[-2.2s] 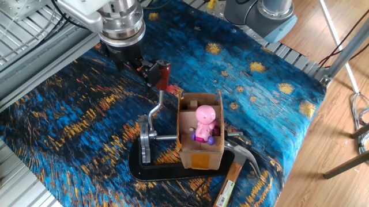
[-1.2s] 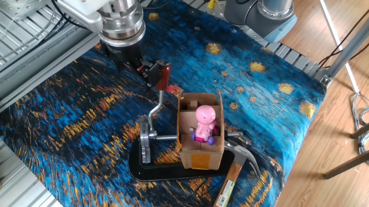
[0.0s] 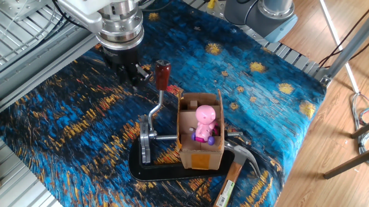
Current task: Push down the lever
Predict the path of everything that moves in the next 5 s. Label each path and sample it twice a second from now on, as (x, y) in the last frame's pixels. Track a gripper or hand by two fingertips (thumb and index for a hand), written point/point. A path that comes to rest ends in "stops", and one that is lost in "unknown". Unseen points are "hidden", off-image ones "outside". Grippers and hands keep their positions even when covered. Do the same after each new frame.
gripper: (131, 86)/(130, 85) (127, 88)/(126, 87) (125, 80)/(125, 80) (129, 71)/(129, 70) (137, 67)/(137, 67) (145, 58)/(144, 58) (145, 55)/(144, 54) (148, 58)/(148, 58) (158, 66)/(154, 66) (163, 65)/(158, 66) (166, 71)/(162, 71)

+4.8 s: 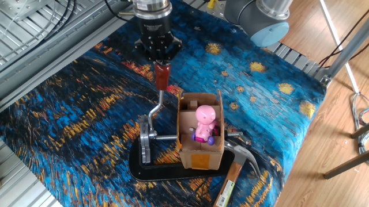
metal lever with red handle: (160, 92) (160, 93) (159, 95) (159, 95) (159, 95) (159, 96) (159, 96) (159, 97) (160, 99) (160, 102) (161, 110)
gripper: (166, 69)/(161, 69) (167, 78)/(163, 78) (167, 81)/(163, 81) (167, 80)/(163, 80) (166, 78)/(162, 78) (166, 79)/(163, 79) (166, 82)/(163, 82) (165, 81)/(162, 81) (166, 81)/(161, 82) (166, 86)/(162, 86) (175, 95)/(160, 96)

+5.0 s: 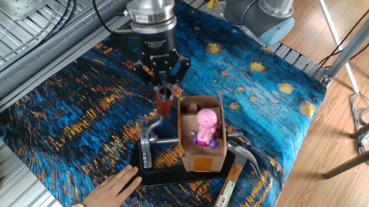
metal lever with red handle: (161, 110) (163, 117) (166, 130) (167, 137) (167, 145) (168, 154) (168, 160) (168, 162) (168, 162) (168, 162) (168, 166)
gripper: (175, 95)/(160, 97) (178, 107)/(159, 109) (171, 122)/(161, 123) (177, 132)/(164, 133) (175, 140)/(163, 140) (177, 146)/(165, 147) (178, 151)/(166, 152) (184, 148)/(172, 150) (184, 146)/(174, 148) (175, 150)/(165, 151) (171, 161)/(164, 161)

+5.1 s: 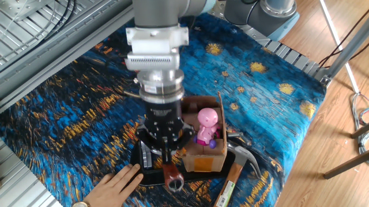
metal lever with red handle: (168, 167) (169, 175) (169, 177) (169, 181) stops
open cardboard box: (202, 133) (202, 133) (202, 133) (203, 134) (203, 134) (203, 132) (201, 127) (201, 125) stops
pink pig toy: (206, 128) (206, 128) (206, 128) (207, 128) (207, 128) (207, 125) (205, 117) (205, 113) (204, 110) stops
gripper: (171, 162)/(164, 162) (173, 176)/(165, 176) (173, 181)/(165, 180) (172, 184)/(165, 184) (177, 180)/(171, 180) (177, 174)/(171, 174) (174, 168)/(168, 168) (169, 165)/(164, 166) stops

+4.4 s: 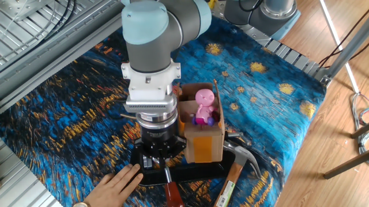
human hand: (129, 206)/(142, 175) (129, 206)/(142, 175) (129, 206)/(142, 175) (129, 206)/(142, 175) (129, 206)/(142, 175) (129, 206)/(142, 175) (130, 206)/(135, 177) (123, 206)/(118, 199) outside outside outside
gripper: (167, 165)/(162, 165) (166, 163)/(163, 163) (168, 167)/(164, 166) (169, 170)/(165, 169) (169, 172)/(165, 172) (167, 173)/(163, 172) (167, 169)/(163, 168) (164, 160)/(161, 160) (159, 156)/(155, 155) (151, 147)/(148, 147) (142, 137)/(141, 137)

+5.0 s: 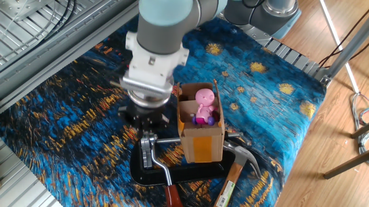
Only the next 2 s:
gripper: (142, 136)/(141, 136) (149, 116)/(146, 116) (150, 105)/(150, 105) (138, 94)/(137, 93) (131, 94)/(130, 93)

